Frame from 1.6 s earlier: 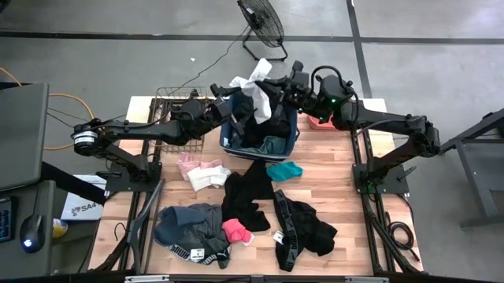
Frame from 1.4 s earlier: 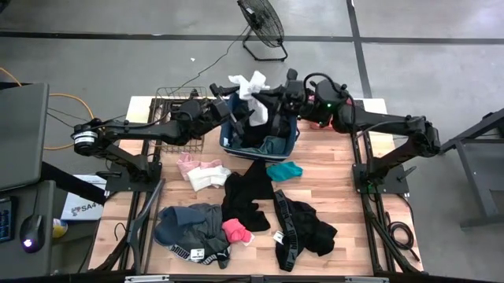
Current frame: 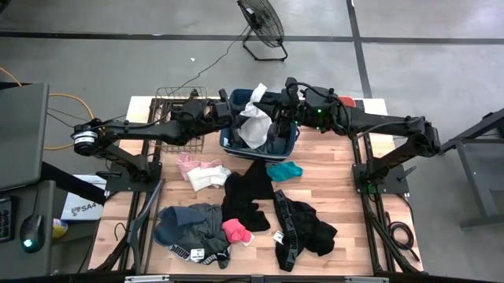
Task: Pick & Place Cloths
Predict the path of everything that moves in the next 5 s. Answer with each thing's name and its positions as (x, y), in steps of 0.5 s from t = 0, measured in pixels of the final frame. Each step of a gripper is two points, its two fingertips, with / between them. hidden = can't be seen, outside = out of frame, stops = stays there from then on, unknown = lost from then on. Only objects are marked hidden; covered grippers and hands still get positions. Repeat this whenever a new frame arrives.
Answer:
white underwear: (255, 121) (255, 121) (244, 114) (215, 101) (189, 97) (181, 107) (181, 120) (180, 128) stops
robot's left gripper: (257, 108)/(258, 110) (258, 110)/(258, 110) (248, 103)/(248, 103) (217, 89)/(217, 89) (189, 88)/(189, 88) (179, 93)/(179, 93) (182, 104)/(182, 104) (181, 120)/(181, 120) (183, 116)/(185, 119) (175, 106)/(182, 113) (180, 107)/(187, 114)
robot's right gripper: (255, 103)/(255, 103) (256, 103)/(257, 100) (262, 104)/(270, 91) (266, 118)/(273, 104) (265, 123)/(272, 109) (267, 125)/(273, 111) (268, 127)/(274, 113) (268, 128)/(274, 114) (269, 129)/(275, 115) (273, 132)/(279, 119) (283, 160)/(287, 146)

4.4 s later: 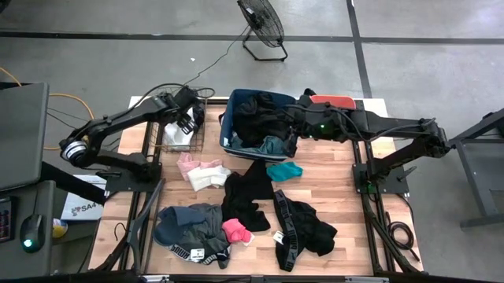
black boxer briefs: (302, 230) (302, 230) (302, 230) (302, 230) (302, 231) (302, 232) (300, 228) (292, 207) (282, 171) (271, 135) (273, 117)
robot's left gripper: (176, 108)/(183, 115) (177, 106)/(185, 113) (183, 107)/(190, 114) (184, 107)/(192, 114) (184, 107)/(192, 114) (184, 107)/(192, 114) (188, 108)/(195, 114) (200, 111)/(206, 117) (212, 113)/(215, 120) (229, 124)/(229, 134) (240, 123)/(239, 135)
robot's right gripper: (271, 130)/(277, 117) (279, 152)/(284, 139) (295, 195)/(297, 182) (298, 223)/(295, 209) (297, 230)/(293, 217) (297, 228)/(294, 219) (298, 224)/(298, 223) (291, 204)/(291, 204) (280, 175)/(281, 174) (278, 133)/(279, 132) (286, 104)/(286, 103)

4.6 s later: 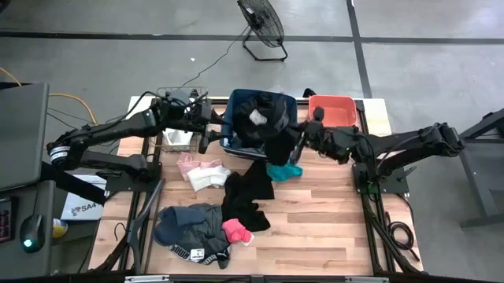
black boxer briefs: (269, 128) (274, 115) (278, 101) (269, 107) (261, 113) (254, 118) (253, 122) (238, 116) (206, 110) (186, 109) (184, 113)
robot's left gripper: (232, 125)/(231, 136) (242, 121)/(242, 134) (256, 110)/(257, 131) (258, 104)/(261, 125) (259, 109)/(261, 129) (260, 120)/(260, 121) (260, 121)/(260, 121) (246, 113)/(247, 113) (213, 109)/(214, 109) (187, 106)/(188, 106) (183, 108)/(183, 109)
robot's right gripper: (280, 125)/(281, 124) (286, 102)/(286, 101) (287, 92)/(288, 92) (270, 100)/(270, 100) (249, 111)/(249, 110) (250, 111)/(250, 110) (254, 111)/(258, 104) (266, 127)/(272, 113) (267, 133)/(272, 120) stops

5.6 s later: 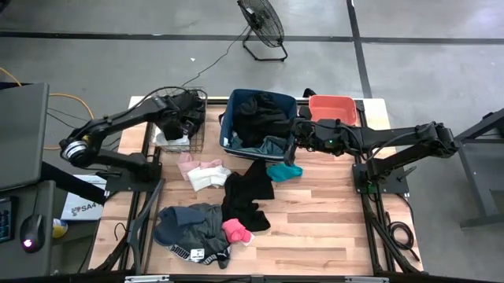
robot's left gripper: (171, 117)/(171, 117) (177, 122)/(179, 123) (171, 120)/(180, 127) (175, 115)/(180, 118) (190, 112)/(190, 112) (187, 117)/(187, 117) (184, 125)/(184, 125) (182, 116)/(186, 118) (188, 119)/(193, 125) (193, 124)/(197, 129) (202, 132)/(205, 139)
robot's right gripper: (268, 137)/(274, 124) (269, 137)/(274, 124) (269, 137)/(274, 124) (269, 137)/(274, 124) (269, 137)/(274, 124) (270, 139)/(275, 126) (270, 139)/(275, 126) (270, 139)/(275, 126) (272, 142)/(277, 130) (285, 166)/(290, 154) (294, 180)/(297, 168)

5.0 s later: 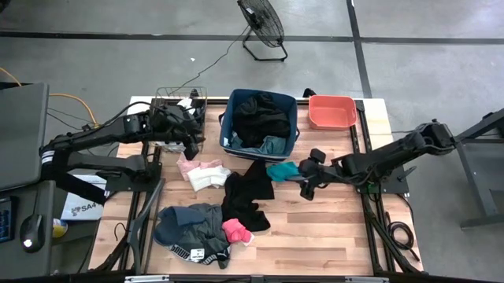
teal sock: (284, 171) (284, 171) (284, 171) (284, 172) (287, 170) hidden hidden hidden hidden (320, 115) (320, 116)
robot's right gripper: (294, 180)/(297, 168) (296, 180)/(299, 169) (293, 180)/(295, 168) (294, 176)/(296, 169) (296, 171)/(296, 171) (313, 157)/(313, 157) (332, 133)/(332, 133) (340, 111)/(340, 111) (336, 113)/(336, 113) (329, 116)/(330, 116) (327, 113)/(334, 111)

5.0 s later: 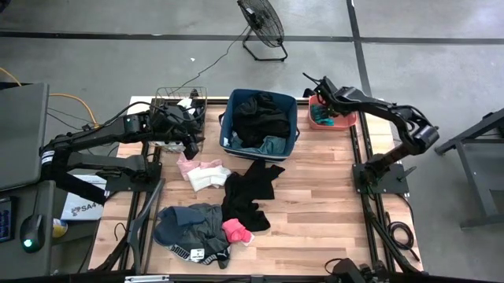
white sock: (209, 177) (209, 177) (209, 177) (209, 177) (209, 176) (209, 175) (216, 173) (219, 171) (233, 160) (247, 149) (255, 142)
robot's left gripper: (201, 132)/(204, 138) (200, 143)/(202, 149) (194, 159)/(196, 164) (200, 171)/(200, 178) (199, 168)/(199, 175) (198, 173)/(198, 174) (206, 172)/(206, 172) (217, 168)/(217, 168) (230, 147)/(230, 147) (243, 133)/(243, 133) (246, 128)/(246, 128)
robot's right gripper: (327, 113)/(334, 111) (320, 112)/(328, 109) (311, 119)/(318, 115) (308, 126)/(315, 121) (307, 128)/(313, 123) (307, 128)/(314, 123) (307, 129)/(314, 124) (302, 135)/(308, 129) (282, 148)/(285, 140) (268, 157)/(269, 146) (267, 153)/(266, 145)

